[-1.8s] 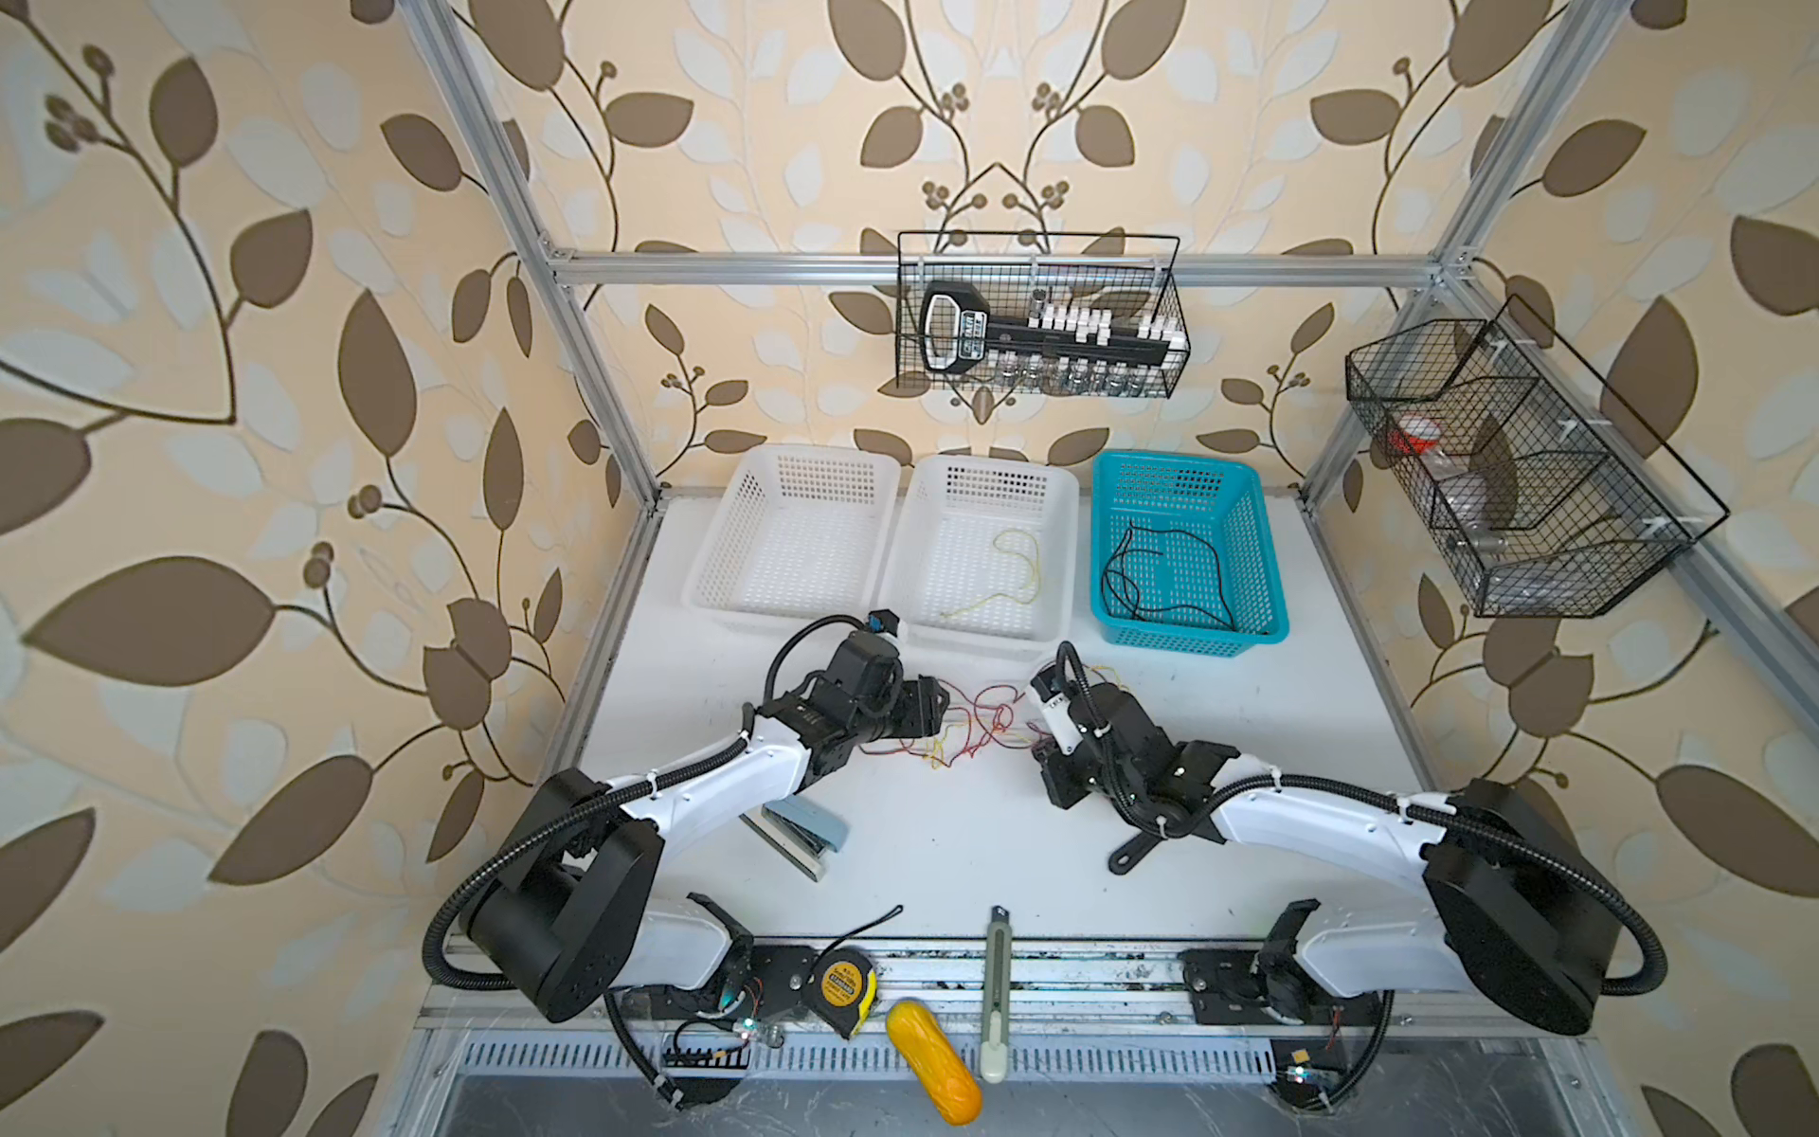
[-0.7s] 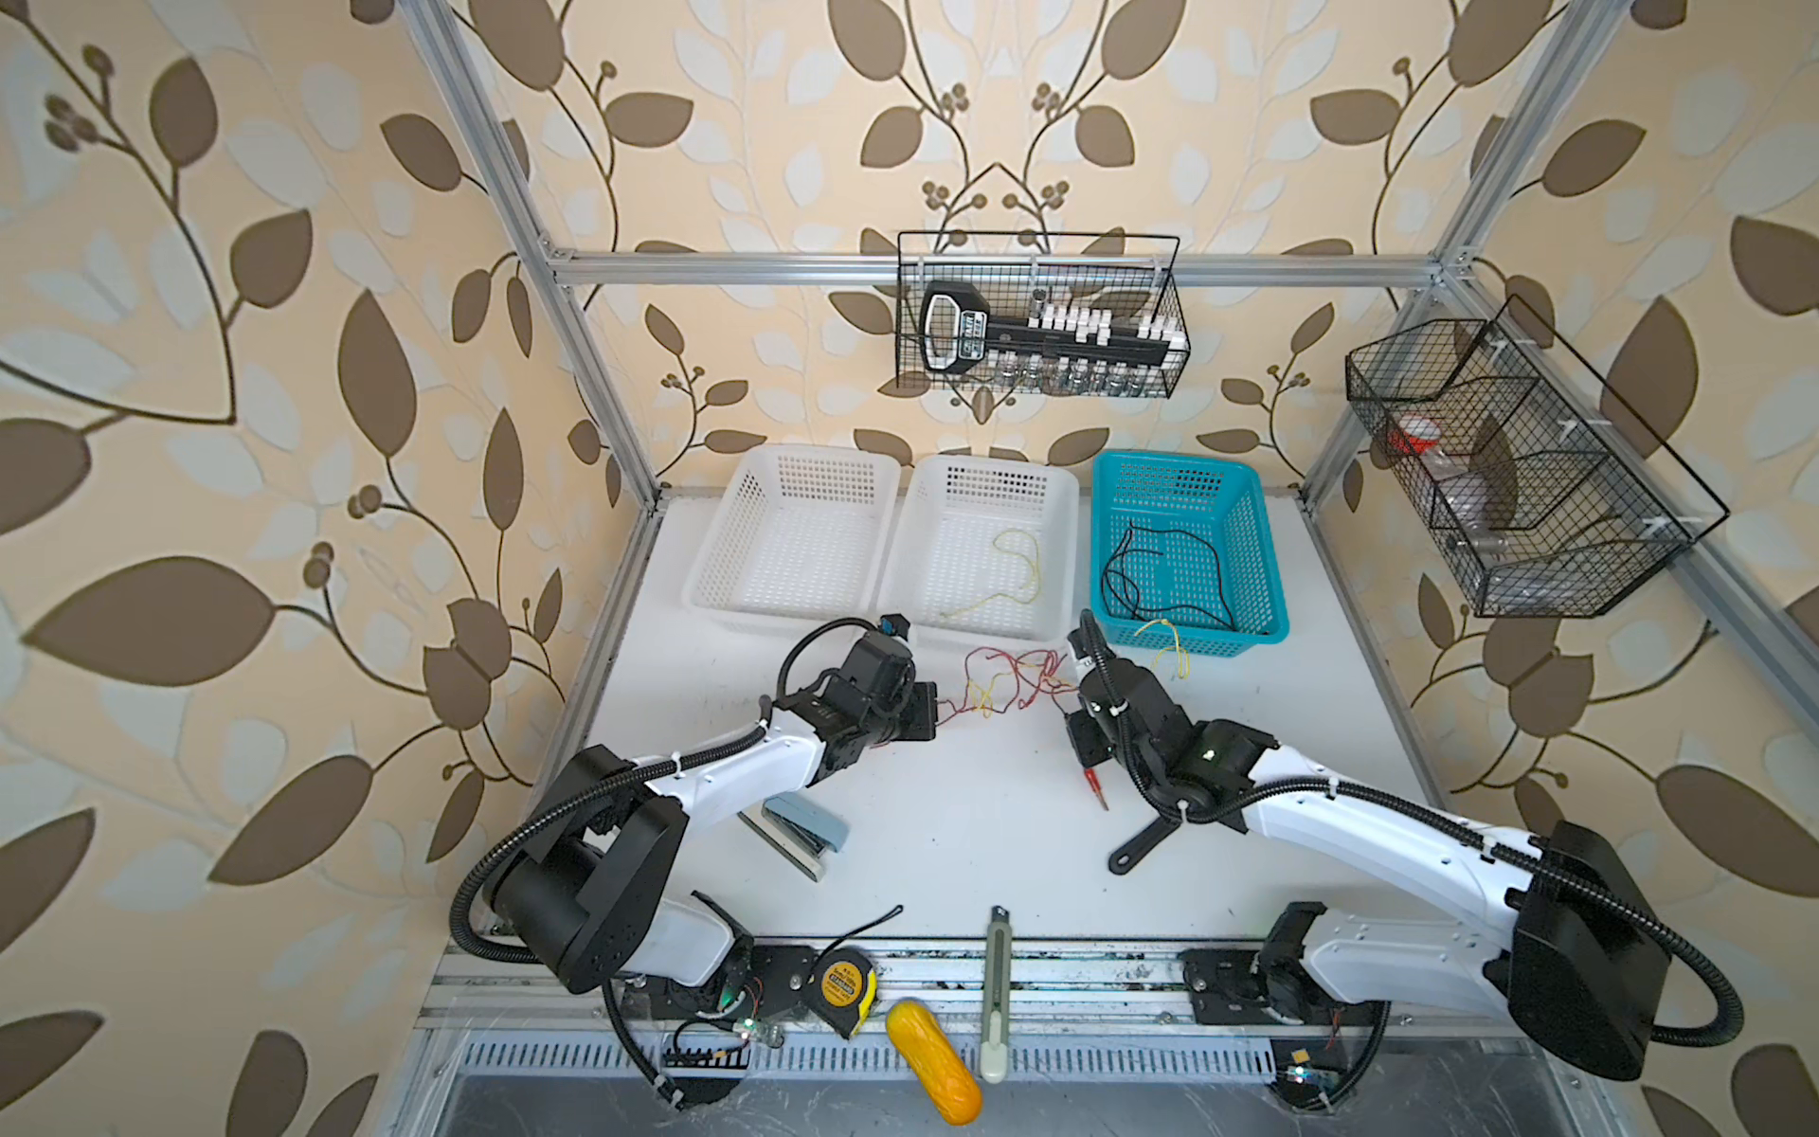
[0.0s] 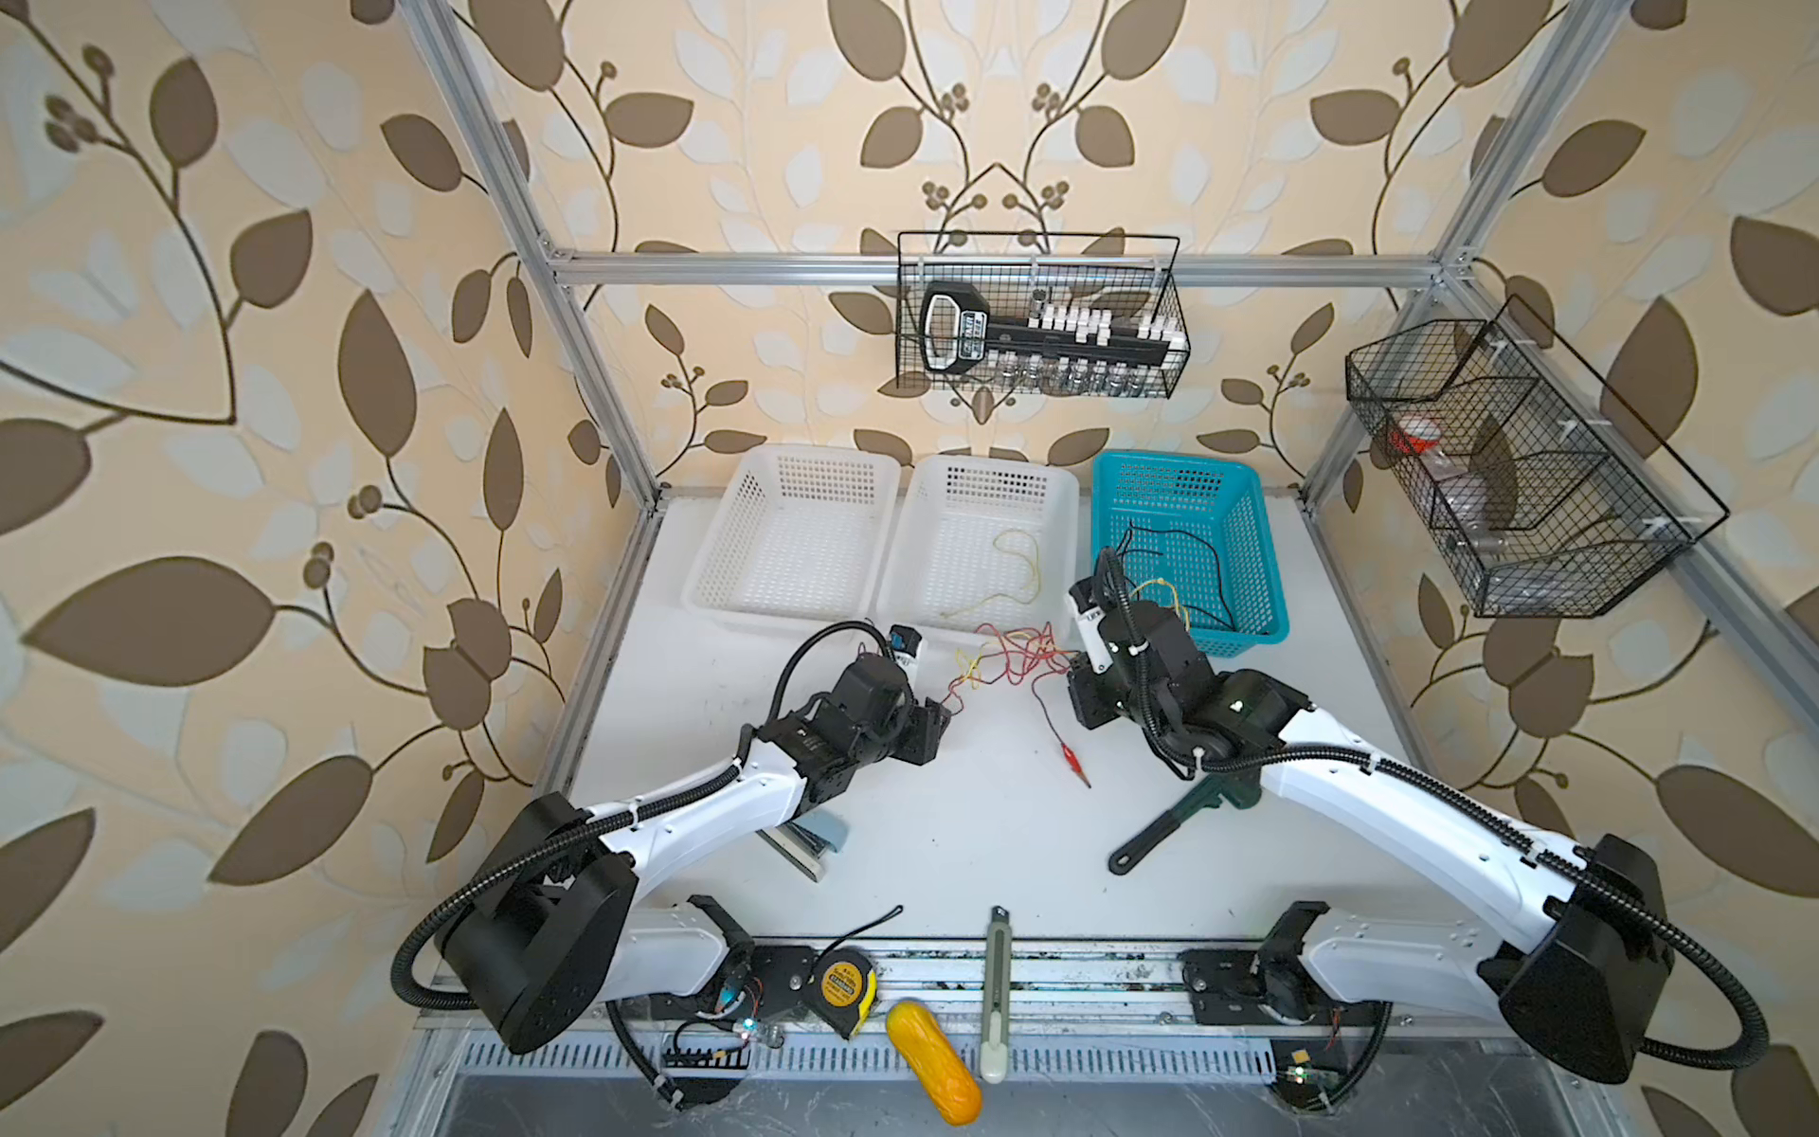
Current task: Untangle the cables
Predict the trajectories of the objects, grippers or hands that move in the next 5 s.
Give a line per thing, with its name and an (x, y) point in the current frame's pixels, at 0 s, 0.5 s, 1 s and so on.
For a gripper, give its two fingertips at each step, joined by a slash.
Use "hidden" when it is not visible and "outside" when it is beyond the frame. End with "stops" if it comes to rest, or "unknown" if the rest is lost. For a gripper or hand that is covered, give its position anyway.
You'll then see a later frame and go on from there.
yellow cable: (1066, 634) (1059, 638) (1059, 642) (1075, 649) (1123, 651) (1086, 662) (1064, 658) (1058, 654) (1085, 656) (1092, 658) (1051, 684)
red cable with alligator clip: (1034, 688) (1028, 692) (1028, 698) (1048, 710) (1086, 711) (1052, 713) (1021, 706) (1008, 689) (1020, 696) (1027, 704) (1006, 732)
thin red cable: (1003, 662) (997, 667) (995, 666) (1001, 678) (1018, 688) (998, 688) (988, 681) (984, 668) (997, 677) (1002, 686) (978, 703)
thin red cable: (946, 691) (942, 688) (930, 682) (916, 688) (898, 682) (884, 702) (905, 704) (914, 700) (917, 702) (916, 717) (890, 731)
left gripper: (949, 711)/(944, 722) (951, 706)/(946, 718) (938, 701)/(934, 712) (916, 701)/(913, 713) (890, 711)/(887, 722) (895, 713)/(892, 725) (926, 697)/(921, 727) (941, 696)/(936, 735) (953, 706)/(940, 748) (979, 711)/(956, 754) (995, 676)/(978, 716)
right gripper: (1069, 665)/(1072, 677) (1060, 672)/(1063, 683) (1059, 674)/(1062, 685) (1079, 682)/(1082, 693) (1114, 688)/(1117, 699) (1094, 691)/(1097, 702) (1068, 688)/(1071, 700) (1061, 679)/(1064, 690) (1085, 683)/(1088, 695) (1089, 692)/(1092, 703) (1054, 708)/(1059, 720)

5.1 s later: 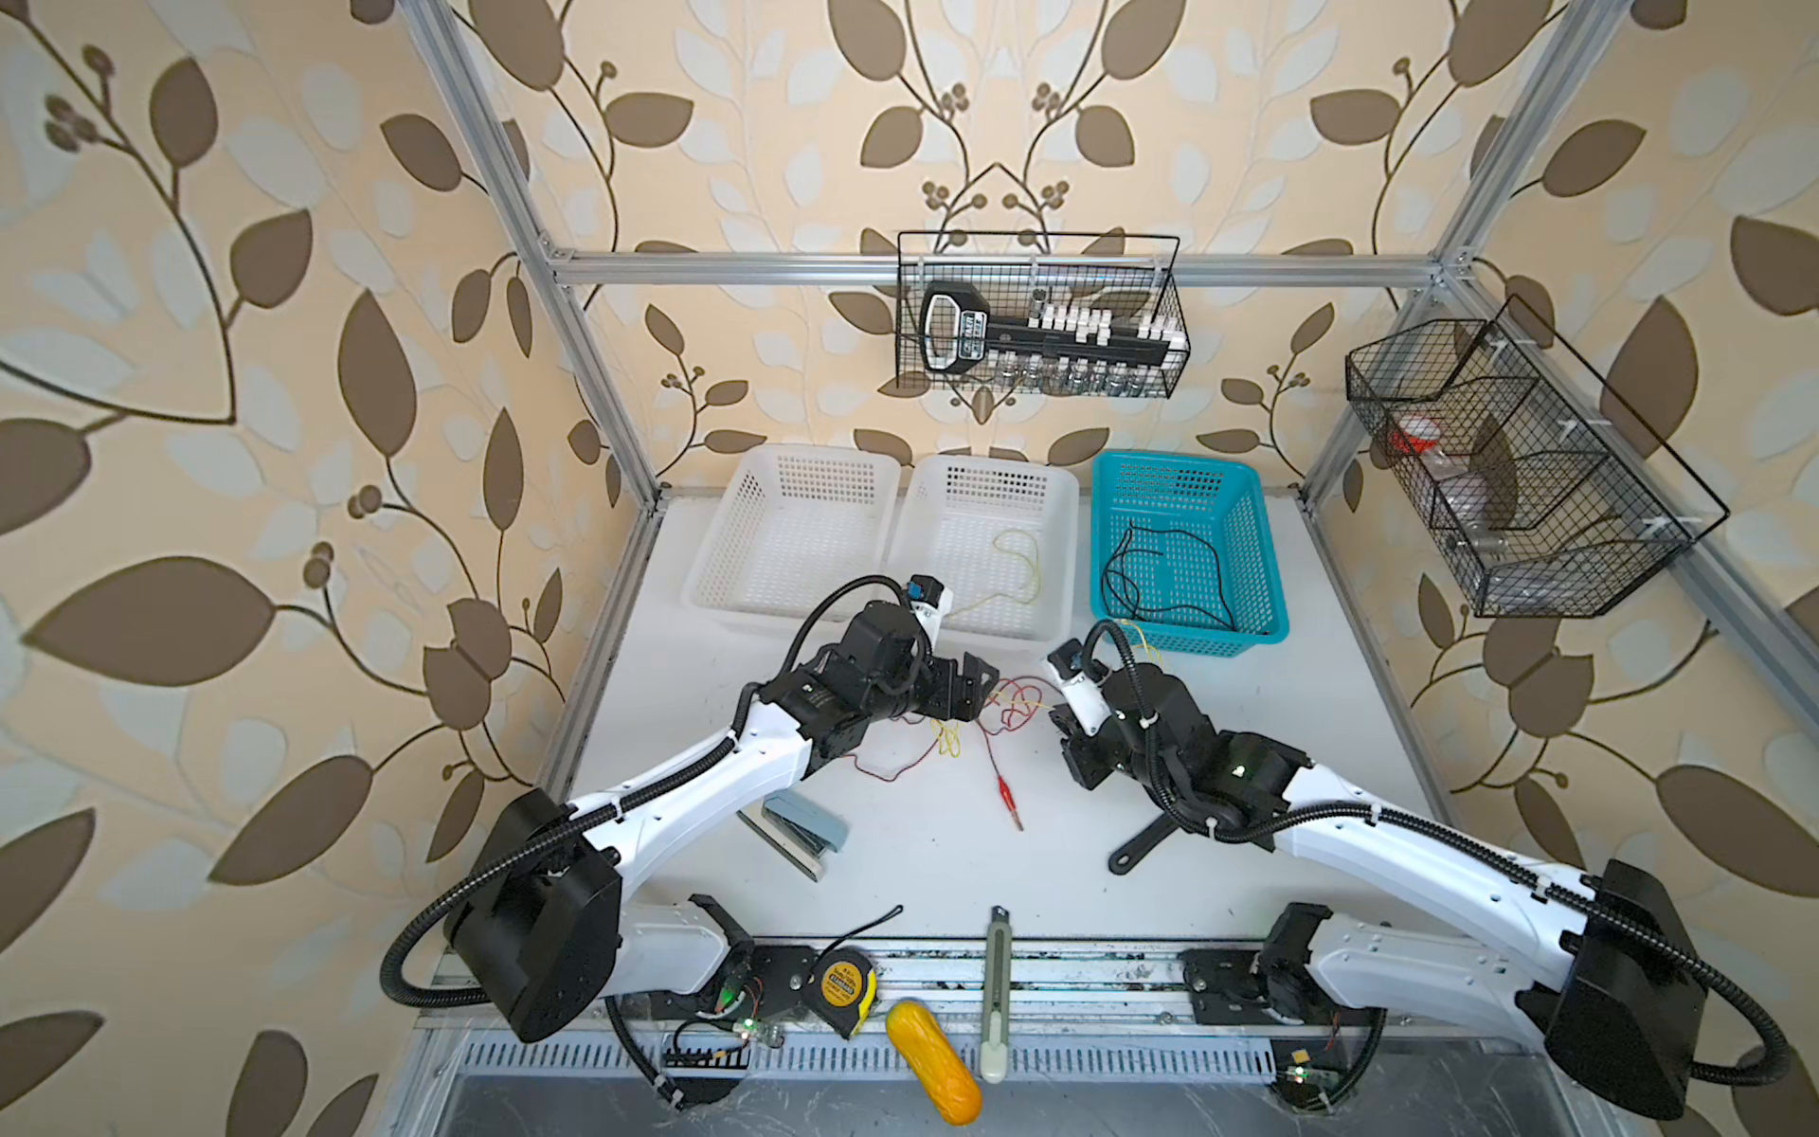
yellow cable: (1046, 688) (1032, 696) (1034, 696) (1045, 694) (1088, 667) (1158, 639) (1099, 621) (1044, 593) (1027, 589) stops
thin red cable: (887, 733) (871, 732) (864, 728) (824, 722) stops
left gripper: (998, 671)/(981, 711) (997, 689)/(984, 714) (995, 693)/(986, 708) (989, 694)/(984, 705) (984, 686)/(978, 700) (965, 696)/(959, 710) stops
right gripper: (1049, 711)/(1054, 722) (1036, 718)/(1042, 730) (1040, 716)/(1046, 728) (1043, 714)/(1049, 725) (1080, 708)/(1083, 720) (1141, 684)/(1144, 695) (1098, 648)/(1101, 659) (1020, 592)/(1023, 604) (1001, 588)/(1007, 600) (996, 576)/(1016, 612) (1026, 630)/(1052, 672)

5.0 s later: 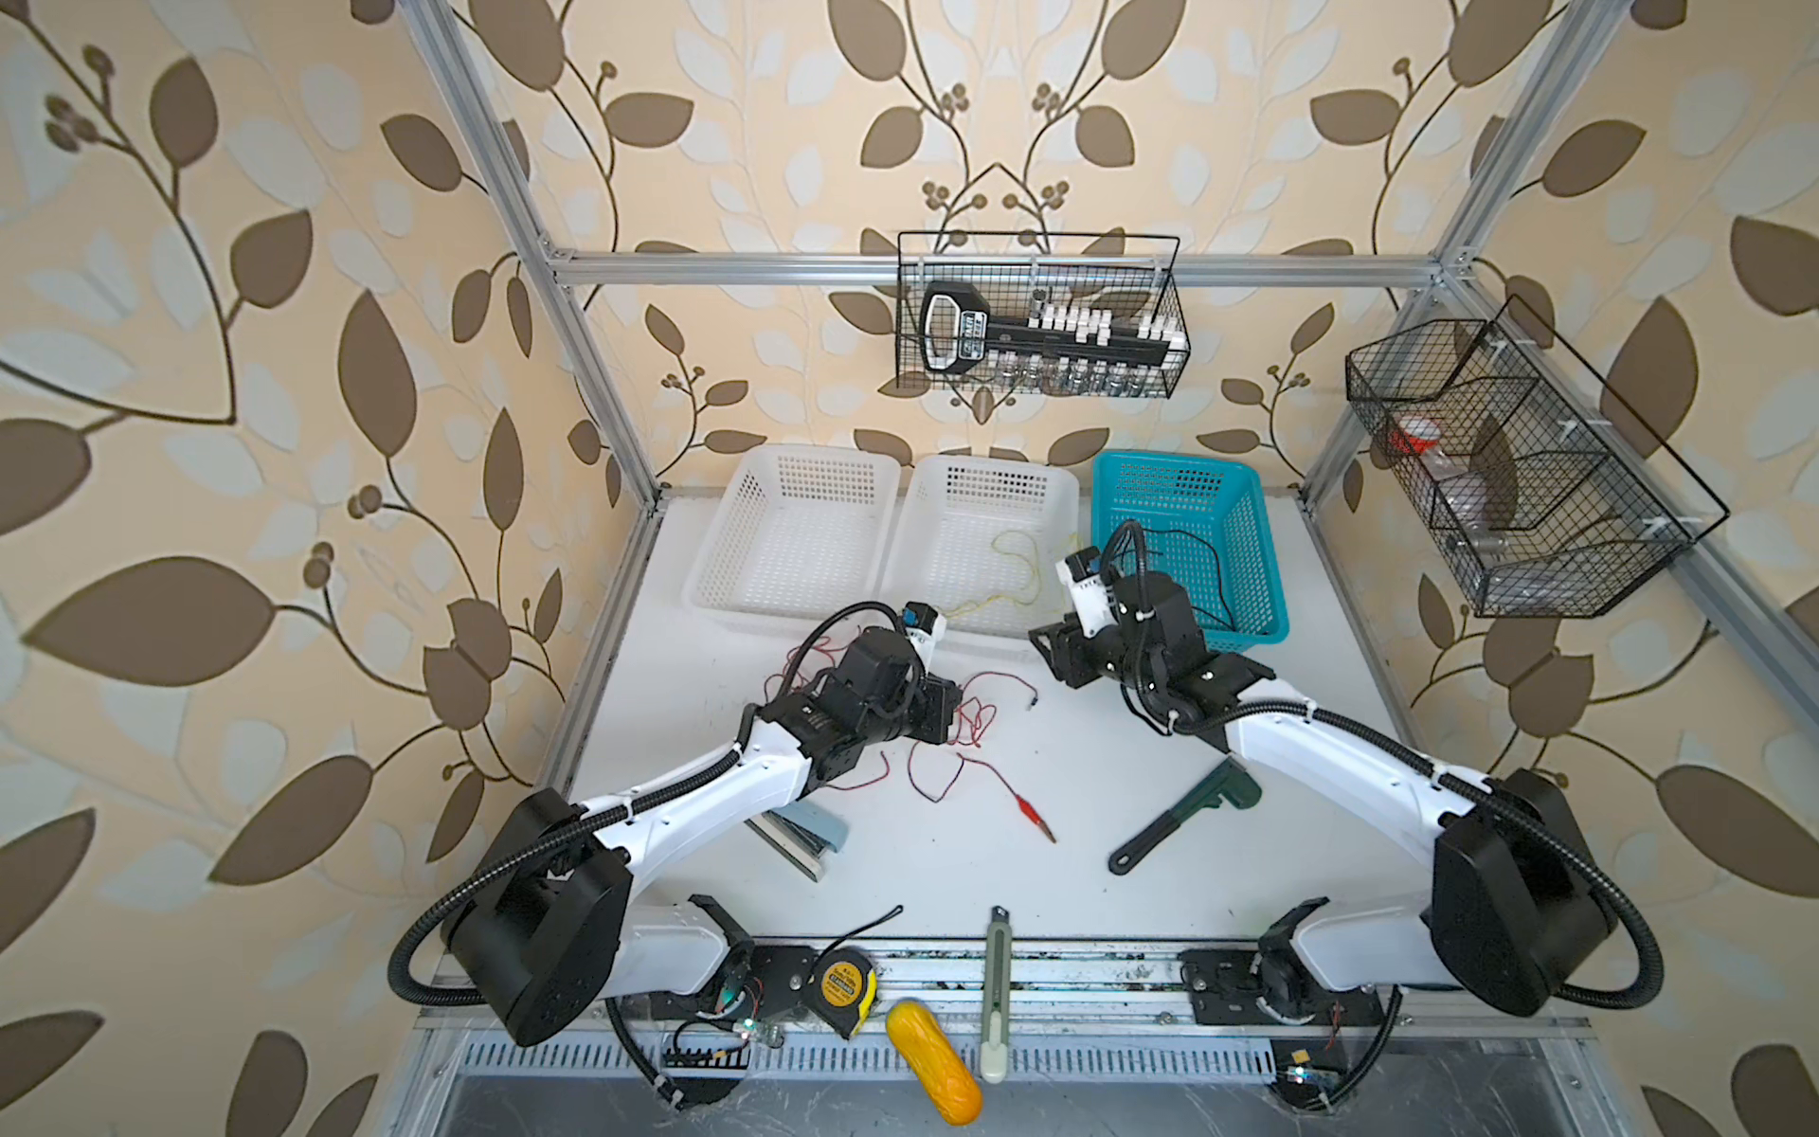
red cable with alligator clip: (981, 759) (995, 742) (995, 716) (990, 702) (986, 699) (986, 699) (988, 697) (989, 696) stops
thin red cable: (949, 716) (961, 699) (966, 671) (966, 668) (960, 677) (958, 679) (967, 665) (972, 657) stops
left gripper: (958, 694)/(952, 708) (975, 662)/(972, 671) (978, 631)/(975, 640) (978, 631)/(975, 640) (974, 638)/(971, 647) (972, 640)/(969, 651) (974, 667)/(962, 694) (985, 686)/(966, 718) (1006, 687)/(986, 719) (1014, 668)/(994, 702) (1015, 668)/(998, 699)
right gripper: (1029, 634)/(1054, 677) (1043, 688)/(1074, 733) (1000, 702)/(1037, 748) (998, 669)/(1028, 714) (1004, 651)/(1020, 683) (1006, 645)/(1012, 657) (1021, 629)/(1027, 640) (1029, 620)/(1034, 631) stops

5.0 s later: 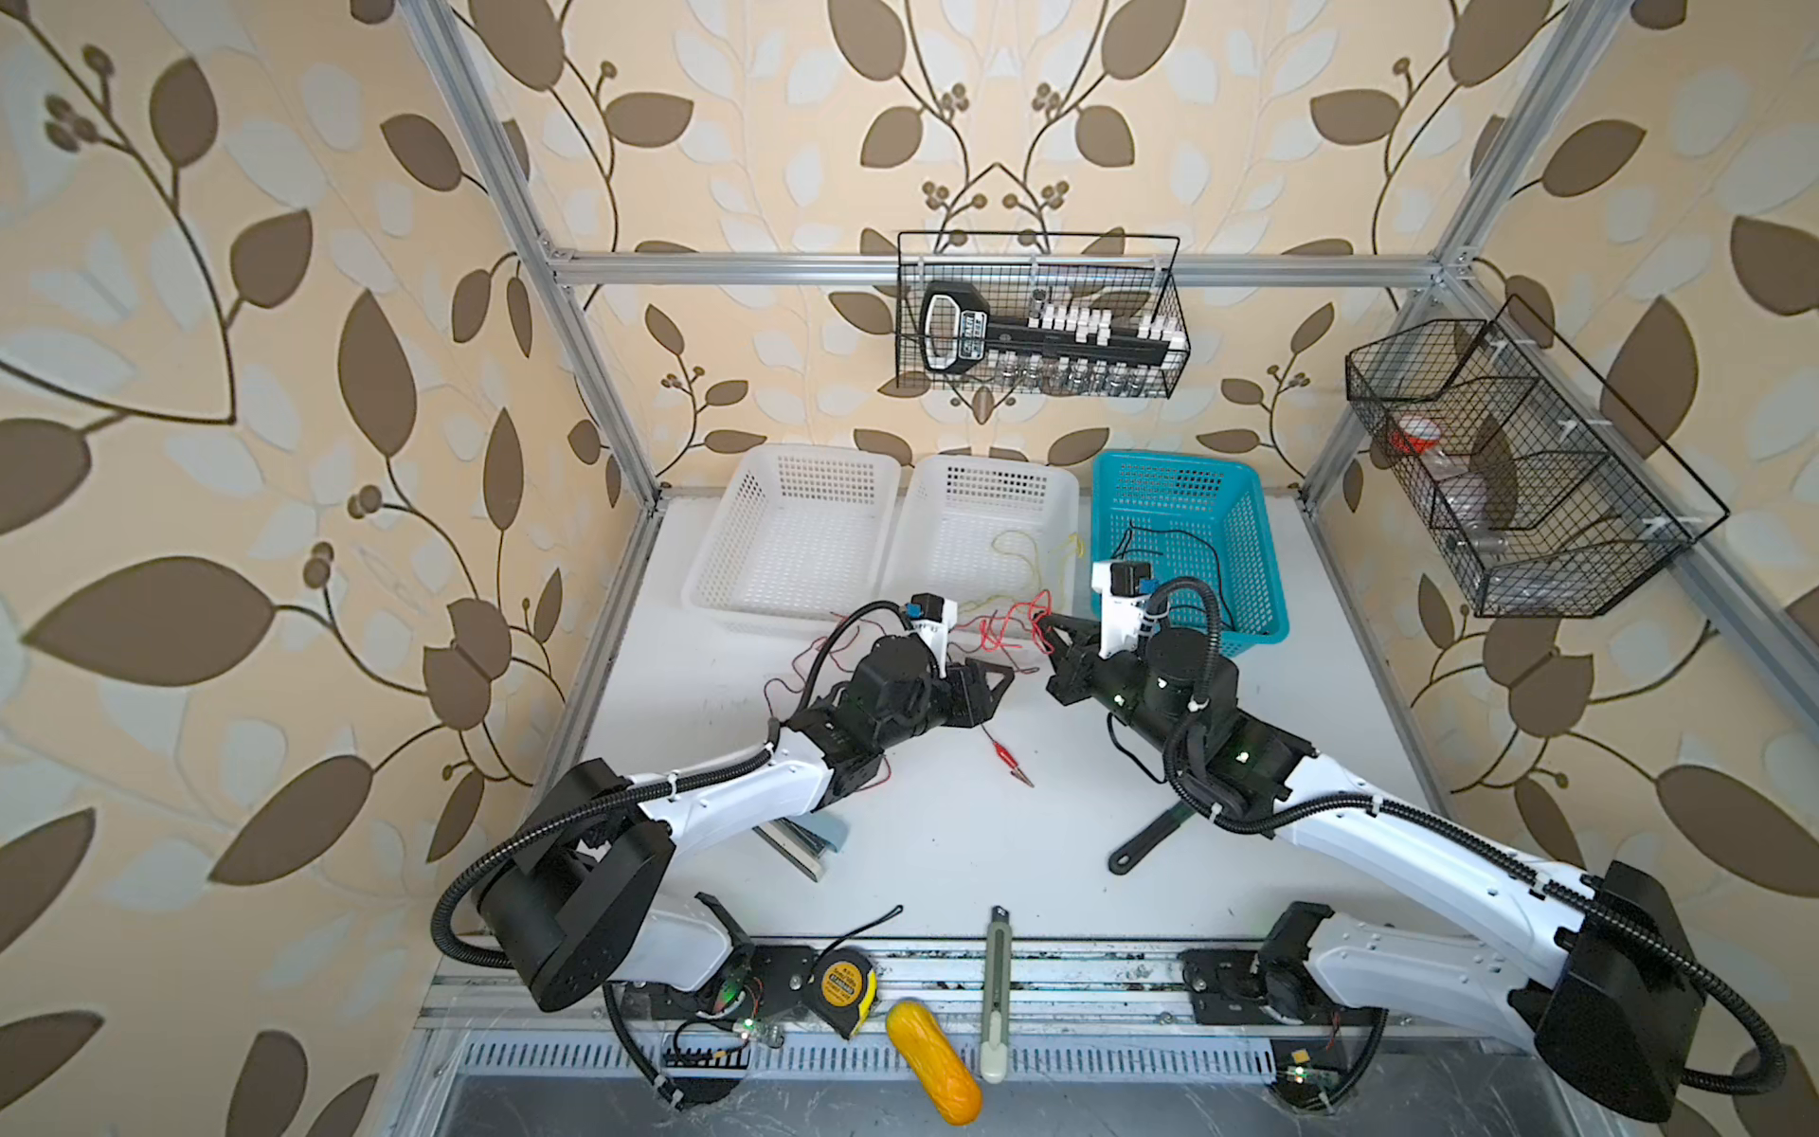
red cable with alligator clip: (992, 682) (992, 682) (992, 688) (983, 686) (955, 677) (927, 650) (859, 564) (821, 501) (793, 536) (799, 568) (812, 588)
thin red cable: (978, 648) (978, 651) (983, 656) (987, 659) (1007, 674) (1008, 688) (1002, 694) (993, 698) (983, 706) stops
left gripper: (1015, 668)/(998, 699) (1017, 660)/(998, 694) (1010, 641)/(998, 672) (992, 649)/(989, 660) (963, 638)/(961, 647) (932, 596)/(929, 605) (870, 512)/(869, 522) (836, 439)/(836, 451) (804, 460)/(807, 471) (826, 516)/(831, 532) (847, 523)/(855, 560)
right gripper: (1034, 617)/(1040, 628) (1037, 619)/(1043, 631) (1029, 628)/(1035, 639) (1033, 630)/(1038, 642) (1067, 655)/(1072, 667) (1087, 680)/(1091, 692) (1090, 691)/(1093, 702) (1082, 695)/(1084, 707) (1073, 700)/(1076, 712) (1068, 703)/(1071, 714) (1063, 687)/(1069, 698)

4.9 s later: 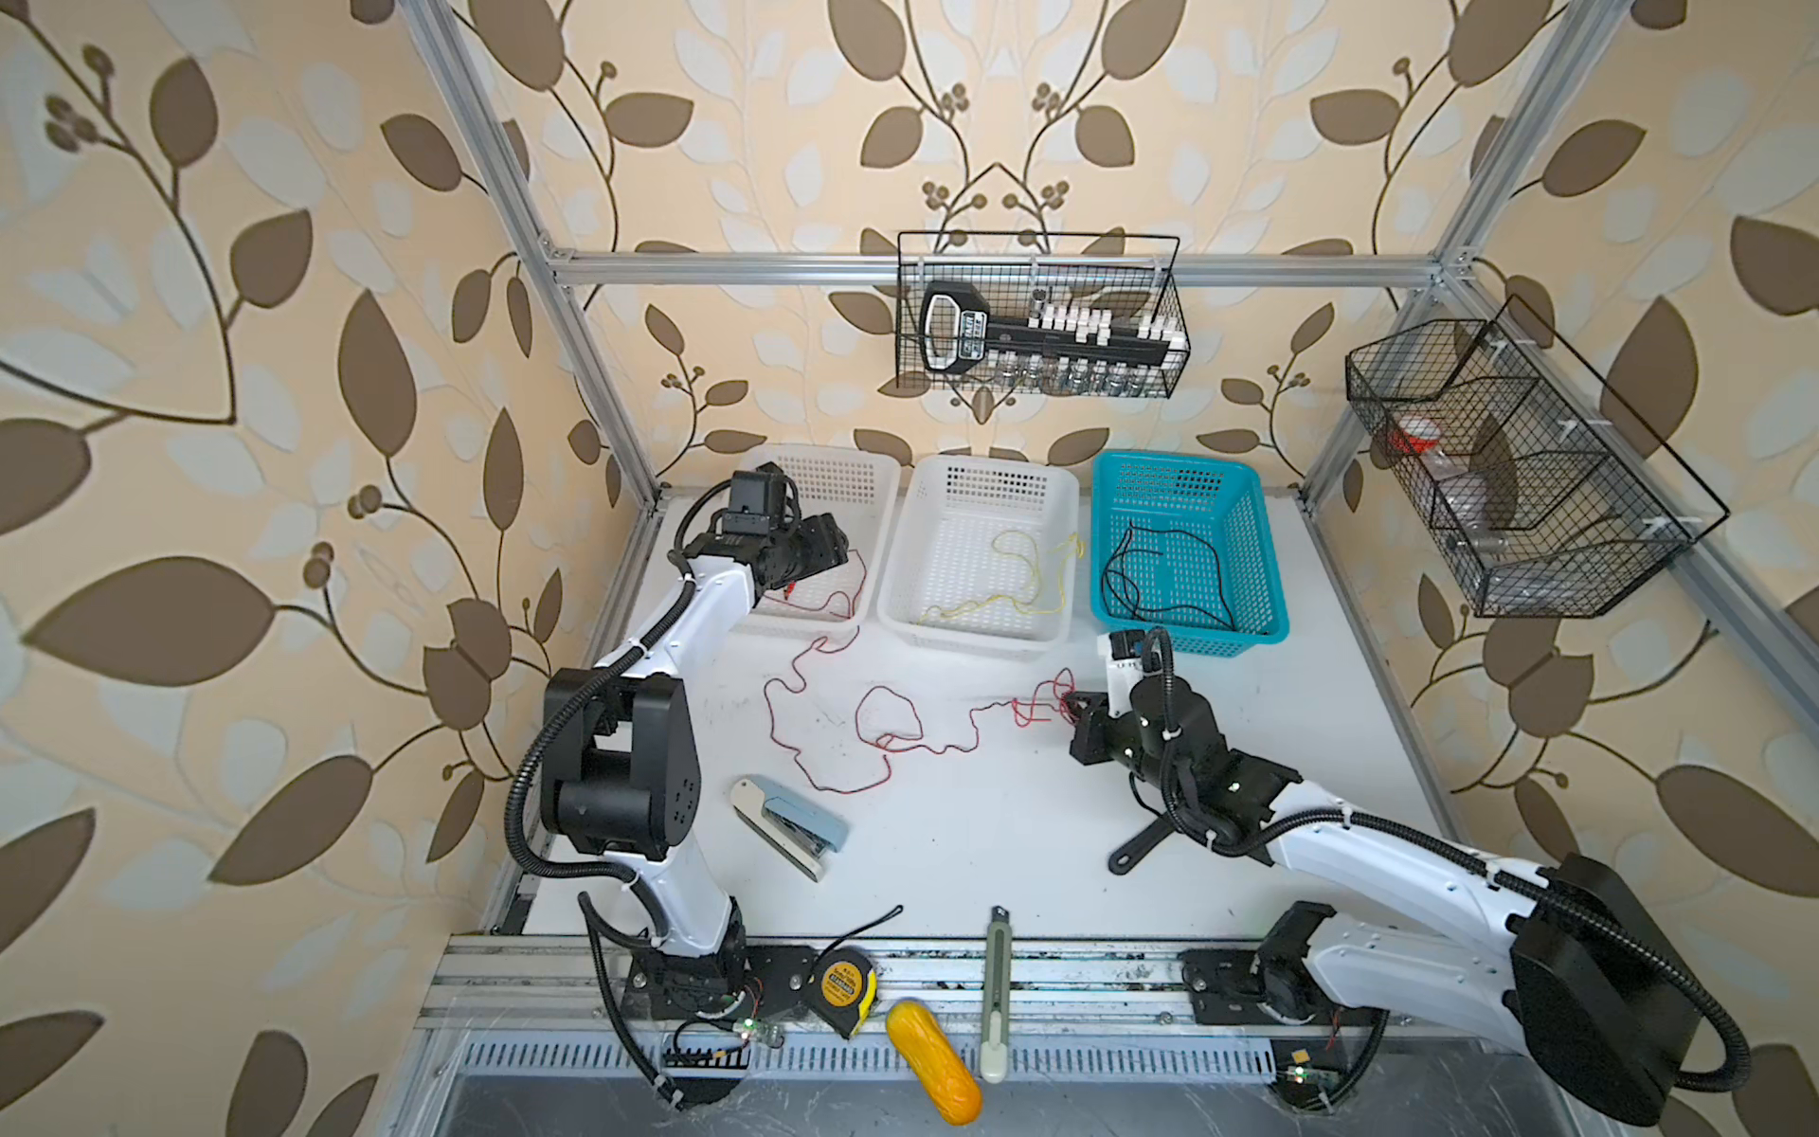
thin red cable: (972, 713) (982, 696) (986, 670) (991, 658) (994, 654) (994, 650) (979, 621) (914, 558) (873, 530) (850, 526) (840, 538)
left gripper: (836, 520)/(847, 557) (893, 533)/(890, 572) (979, 608)/(962, 646) (993, 650)/(975, 683) (987, 657)/(975, 683) (981, 655)/(975, 666) (955, 627)/(950, 639) (882, 581)/(881, 592) (849, 552)/(851, 563) (839, 538)/(842, 554) (843, 530)/(850, 566)
right gripper: (1063, 694)/(1069, 705) (1063, 661)/(1069, 672) (1068, 636)/(1073, 647) (1073, 629)/(1079, 640) (1077, 628)/(1082, 640) (1076, 629)/(1083, 645) (1067, 633)/(1083, 670) (1059, 641)/(1083, 692) (1043, 659)/(1072, 711) (1023, 680)/(1055, 731) (1002, 699)/(1037, 744)

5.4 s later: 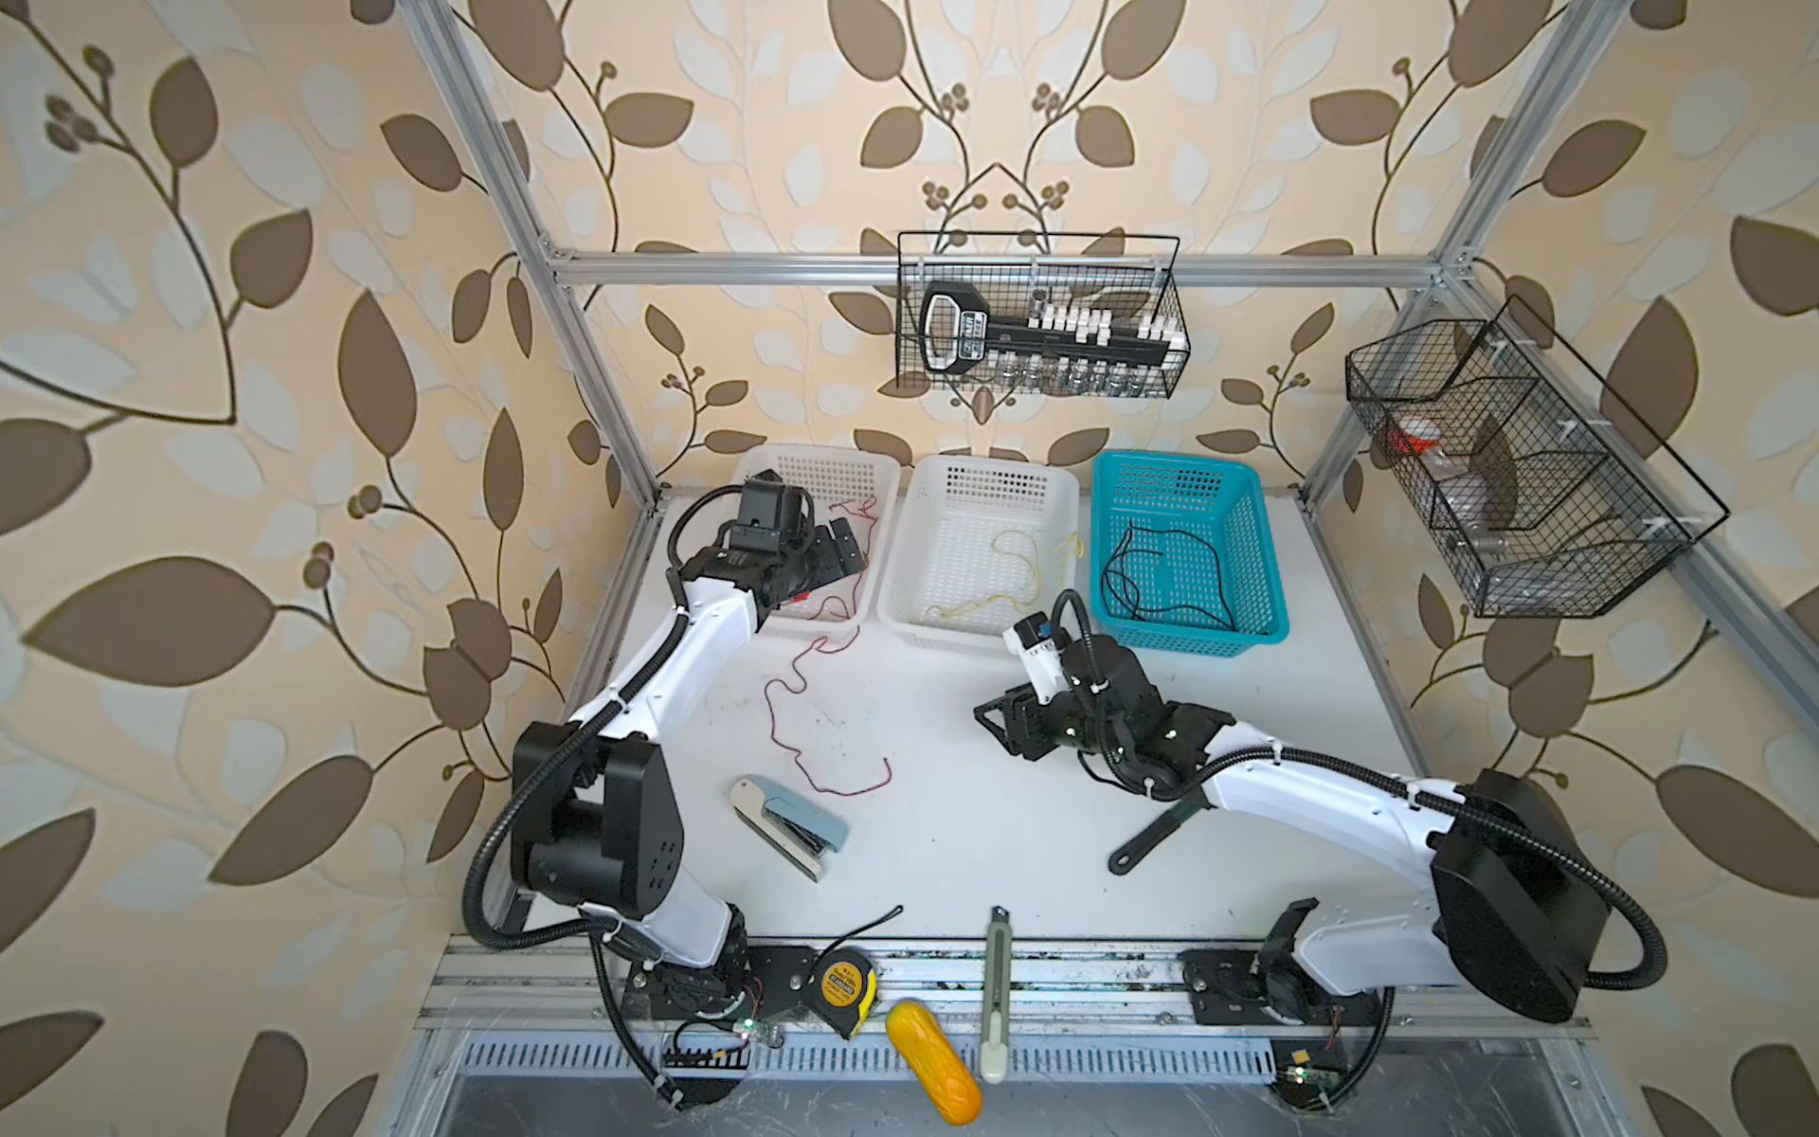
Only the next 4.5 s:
thin red cable: (816, 722) (816, 722) (816, 722) (816, 722) (822, 720) (827, 720) (821, 716) (799, 617) (788, 543) (787, 541)
left gripper: (850, 523)/(861, 566) (828, 593)/(841, 632) (810, 651)/(824, 687) (810, 665)/(821, 696) (810, 673)/(818, 692) (811, 678)/(816, 686) (813, 662)/(819, 671) (788, 579)/(794, 590) (787, 496)/(793, 508) (800, 489)/(807, 504)
right gripper: (975, 711)/(1012, 750) (929, 731)/(969, 768) (893, 747)/(936, 782) (898, 745)/(941, 782) (904, 746)/(947, 783) (912, 748)/(954, 786) (924, 748)/(964, 787) (981, 713)/(1012, 761) (1015, 701)/(1042, 754) (1037, 692)/(1061, 748)

